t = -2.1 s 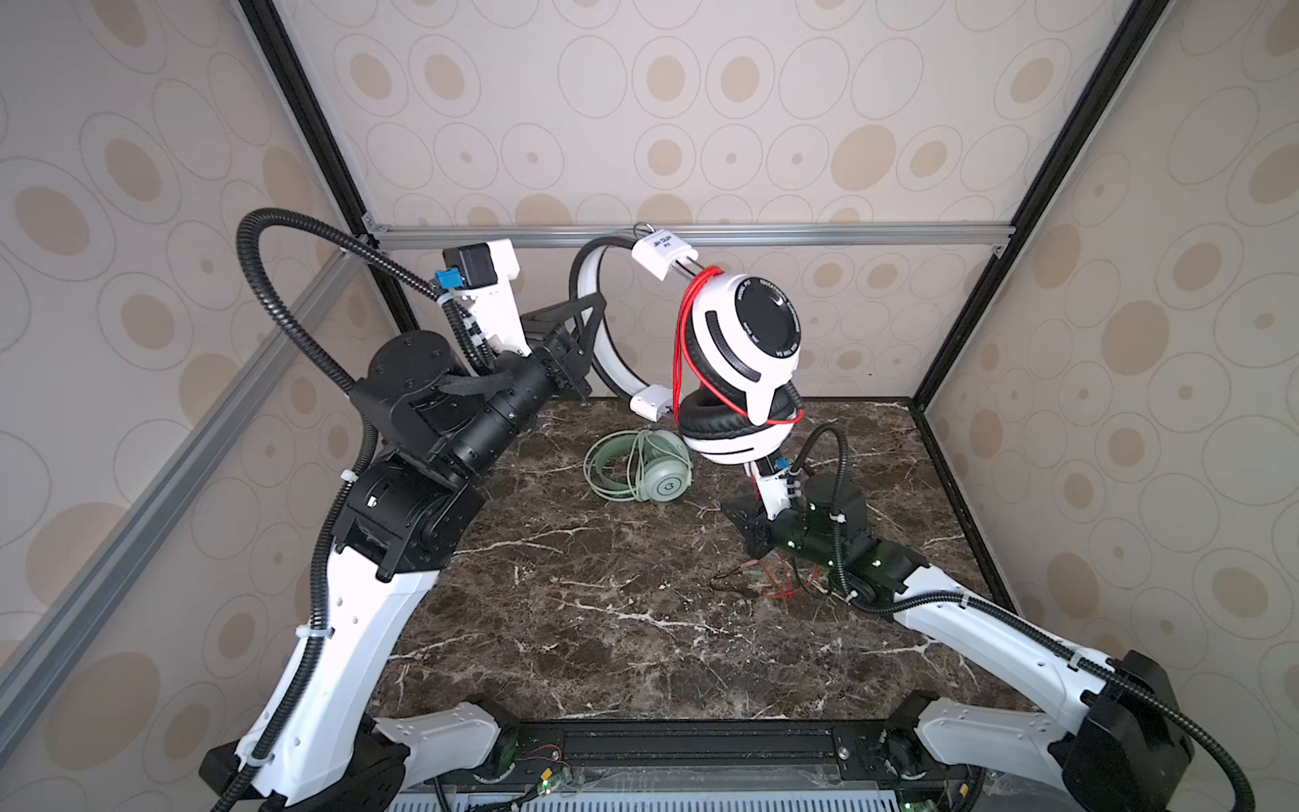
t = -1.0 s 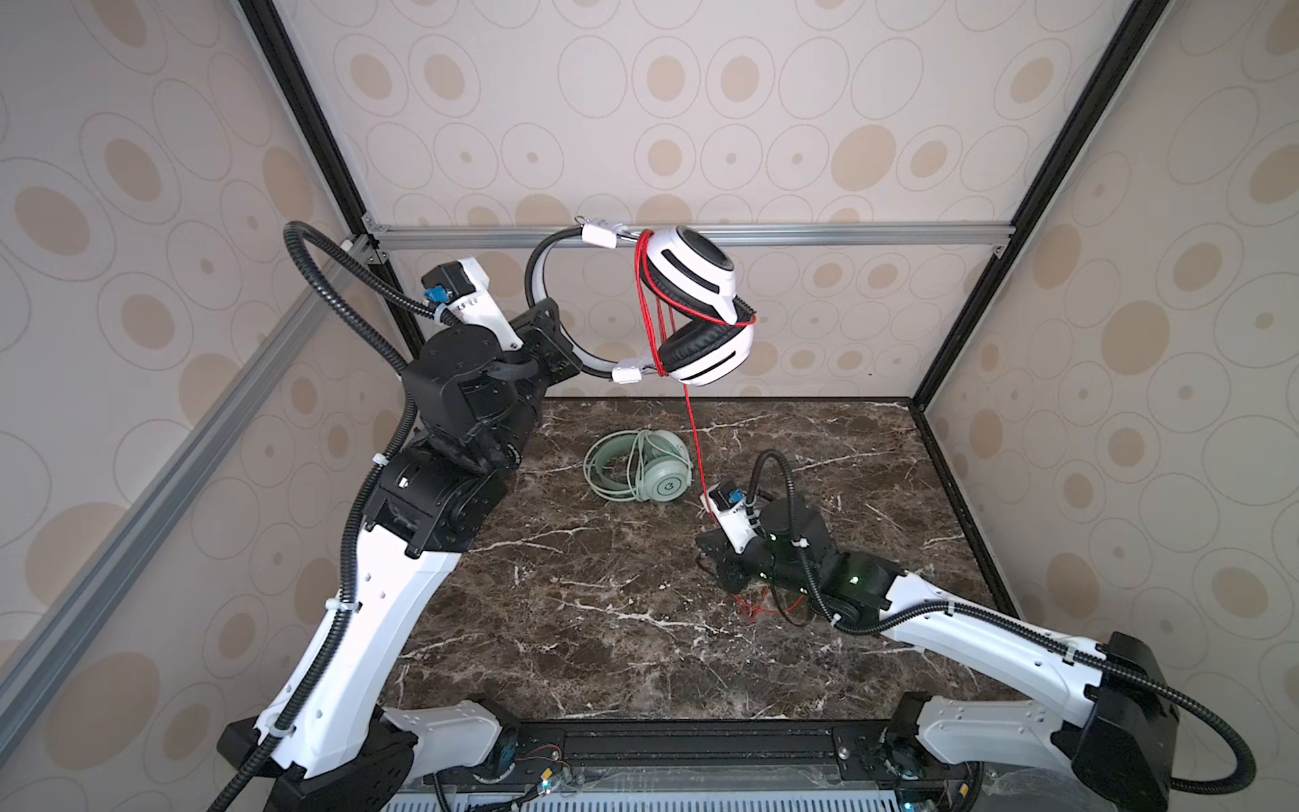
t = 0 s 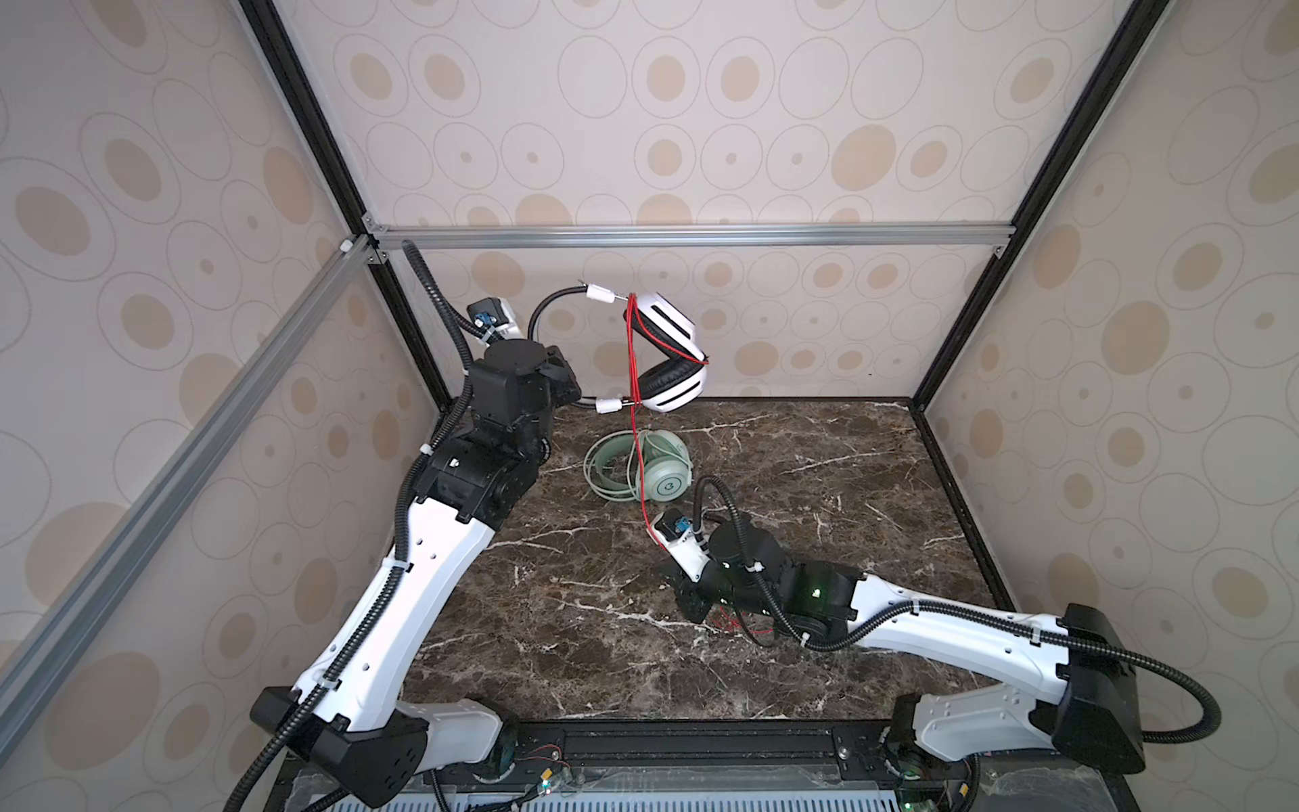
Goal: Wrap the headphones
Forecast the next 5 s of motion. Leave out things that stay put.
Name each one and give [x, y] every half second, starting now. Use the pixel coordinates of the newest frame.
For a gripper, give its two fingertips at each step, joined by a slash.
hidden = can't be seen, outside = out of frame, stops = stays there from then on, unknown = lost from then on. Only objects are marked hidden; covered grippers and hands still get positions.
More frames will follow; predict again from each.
white and black headphones with red cable: [645, 353] [638, 426] [642, 480] [649, 524] [665, 542] [676, 547] [683, 546] [695, 510] [708, 475] [726, 446] [744, 413]
left gripper: [548, 349]/[536, 353] [560, 405]/[548, 407] [572, 441]/[560, 443] [583, 472]/[572, 471] [597, 491]/[587, 487] [607, 486]/[598, 481] [614, 470]/[606, 464] [628, 430]/[618, 427] [642, 390]/[630, 390] [652, 359]/[642, 362] [662, 326]/[652, 332]
right gripper: [668, 568]/[672, 574] [660, 528]/[664, 534] [668, 497]/[672, 503] [694, 478]/[698, 484] [729, 457]/[733, 464] [743, 453]/[747, 459] [749, 457]/[753, 463] [754, 463]/[758, 469] [759, 469]/[763, 475] [758, 474]/[762, 480] [739, 479]/[744, 485]

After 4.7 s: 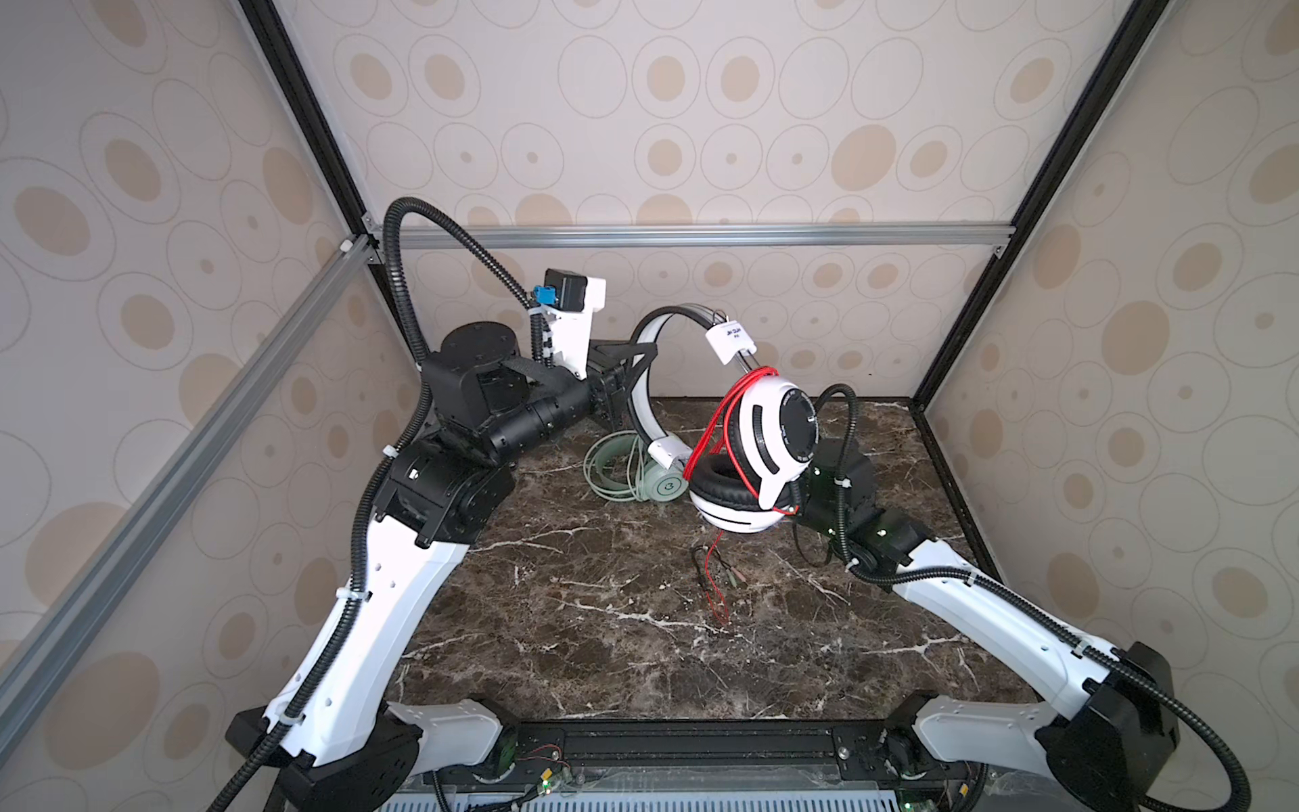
white and black headphones with red cable: [733, 436] [749, 402] [749, 369] [727, 311] [704, 296] [694, 309] [686, 375] [676, 433] [672, 475] [678, 512] [686, 538]
left gripper: [656, 349]/[645, 353] [666, 315]/[656, 321] [656, 292]/[645, 298] [616, 265]/[606, 275] [595, 281]/[585, 289] [590, 304]/[579, 312] [596, 365]/[584, 368] [602, 417]/[589, 417] [601, 443]/[589, 443] [609, 471]/[598, 469] [618, 491]/[608, 487]
right gripper: [757, 475]/[761, 481] [731, 481]/[735, 487] [717, 483]/[721, 489] [714, 495]/[718, 501] [701, 519]/[705, 525] [693, 535]/[697, 541] [675, 543]/[679, 549] [670, 520]/[674, 526] [696, 488]/[700, 494] [720, 468]/[725, 474] [740, 455]/[744, 461]

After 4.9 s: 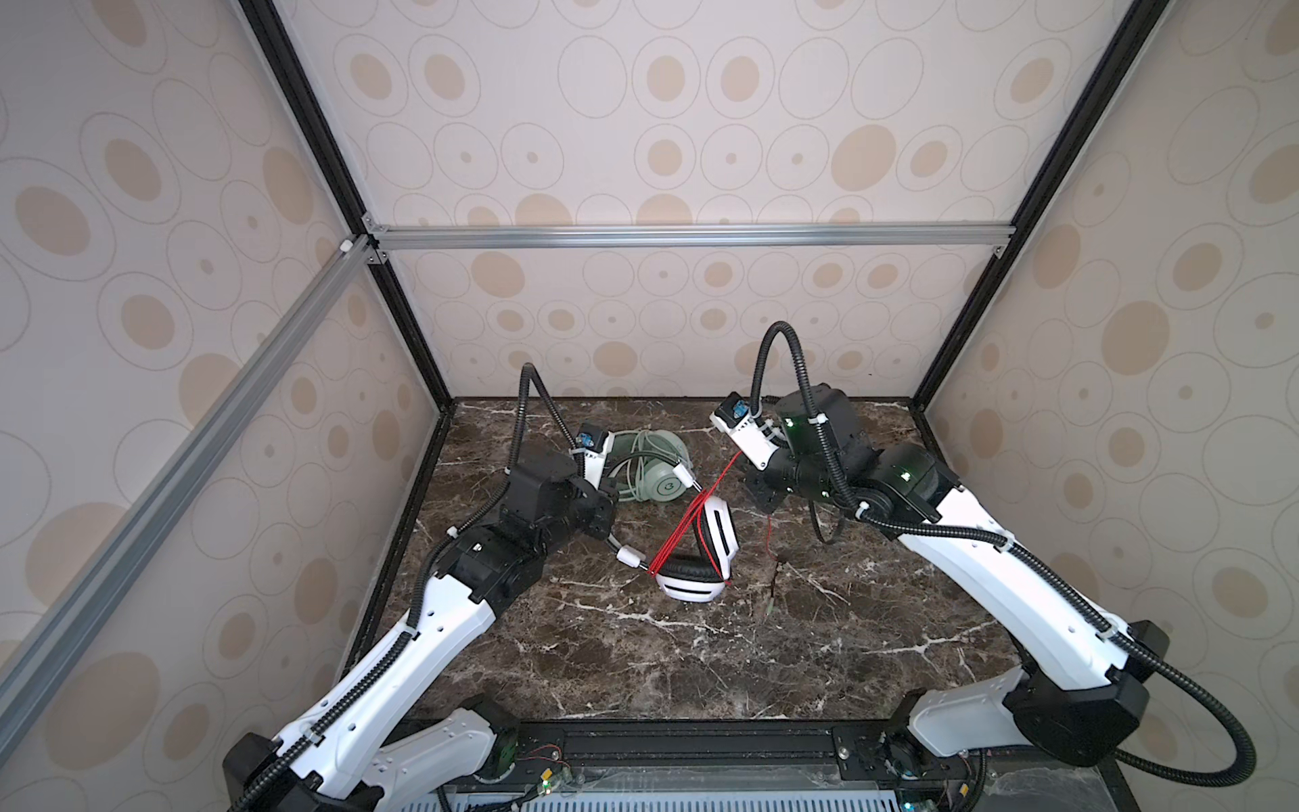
white and black headphones with red cable: [684, 540] [693, 532] [702, 524] [709, 490] [720, 455] [725, 424] [724, 403] [727, 390] [728, 380] stops
left gripper: [617, 495]/[607, 491] [620, 472]/[610, 469] [623, 449]/[613, 447] [637, 408]/[625, 408] [641, 372]/[628, 374] [638, 342]/[626, 347] [632, 324]/[620, 331] [629, 313]/[618, 321] [626, 306]/[615, 314] stops
right gripper: [739, 455]/[743, 461] [746, 455]/[750, 461] [753, 455]/[757, 461] [761, 460]/[766, 466] [764, 465]/[768, 472] [758, 475]/[762, 481] [744, 487]/[748, 494] [736, 497]/[740, 505] [732, 510]/[737, 517] [732, 523]/[740, 524] [724, 530]/[739, 520]

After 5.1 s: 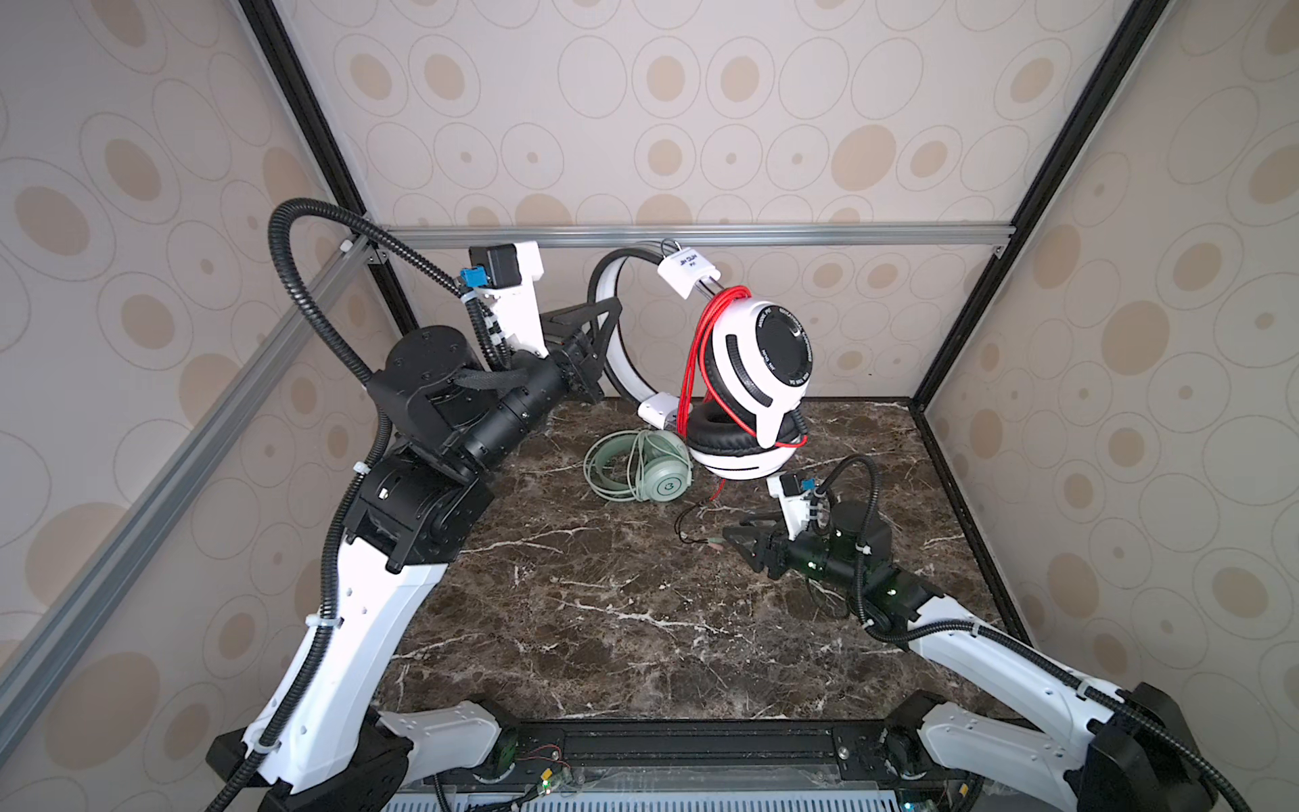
white and black headphones with red cable: [723, 371] [723, 374] [721, 371] [721, 369] [721, 369] [717, 367] [695, 343] [674, 318] [644, 316] [634, 387] [630, 440]
left gripper: [619, 302]/[609, 311] [619, 302]/[609, 311] [617, 300]/[607, 309] [615, 300]/[605, 309] [615, 300]/[605, 309] [611, 298]/[601, 307] [587, 300]/[577, 307] [563, 302]/[553, 308] [540, 317]/[529, 322] [549, 376]/[537, 378] [554, 421]/[542, 421]
right gripper: [723, 532]/[739, 520] [714, 542]/[737, 524] [702, 556]/[718, 538] [698, 556]/[712, 534] [694, 566]/[706, 544] [686, 562]/[696, 548] [685, 587]/[693, 575] [684, 612]/[691, 602] [632, 645]/[638, 638] [603, 626]/[609, 620] [628, 515]/[634, 511]

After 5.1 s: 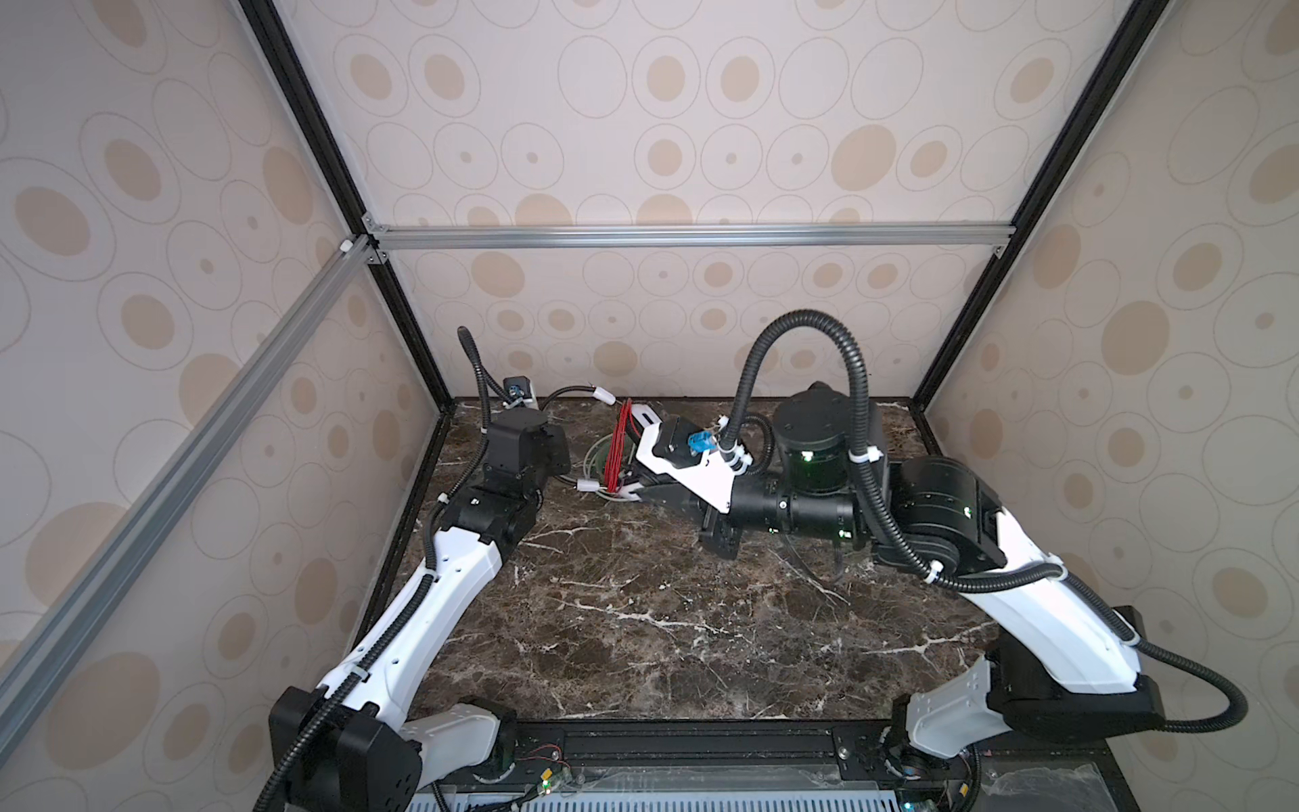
white and black headphones with red cable: [629, 449] [644, 499] [656, 536] [662, 551] [677, 510] [690, 456] [692, 409] [687, 399] [680, 397] [673, 396] [675, 418]
left gripper: [554, 428]/[542, 428] [574, 469]/[562, 468] [587, 497]/[575, 494] [587, 507]/[576, 502] [595, 458]/[585, 458] [600, 409]/[588, 411] [598, 384]/[585, 389] [594, 387]/[582, 391] [591, 395]/[578, 398] [587, 404]/[575, 405] [594, 420]/[581, 419]
right gripper: [635, 489]/[641, 485] [677, 432]/[682, 428] [712, 401]/[716, 399] [736, 410]/[740, 413] [738, 427]/[742, 432] [738, 450]/[742, 456] [719, 461]/[723, 466] [705, 467]/[710, 471] [694, 473]/[699, 477] [682, 478]/[688, 482] [687, 491]/[693, 491]

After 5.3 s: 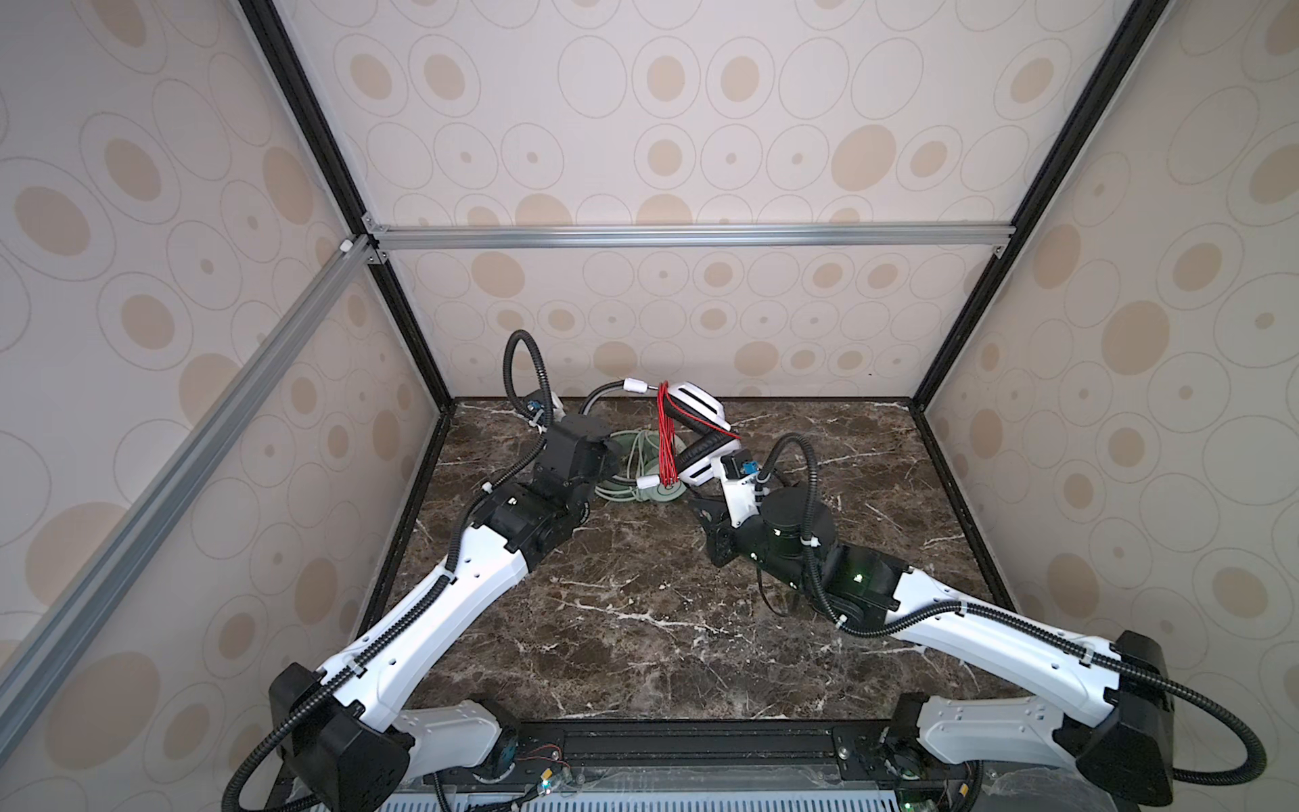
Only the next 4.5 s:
white and black headphones with red cable: [678, 434] [680, 451] [687, 463] [703, 476] [721, 477] [723, 478] [733, 488] [745, 546] [751, 589] [758, 572]
left gripper: [599, 430]/[587, 428] [602, 444]/[590, 442] [610, 453]/[598, 450] [628, 463]/[616, 459] [649, 467]/[637, 463] [651, 465]/[639, 461] [650, 462]/[638, 460] [662, 505]/[649, 503] [675, 545]/[662, 540] [693, 540]/[680, 534]
right gripper: [692, 499]/[698, 497] [690, 515]/[698, 511] [695, 527]/[706, 523] [706, 540]/[721, 535] [736, 558]/[759, 549] [772, 559]/[806, 548] [811, 550]/[850, 543] [836, 544]/[878, 540] [855, 543]/[897, 539] [867, 543]/[911, 541]

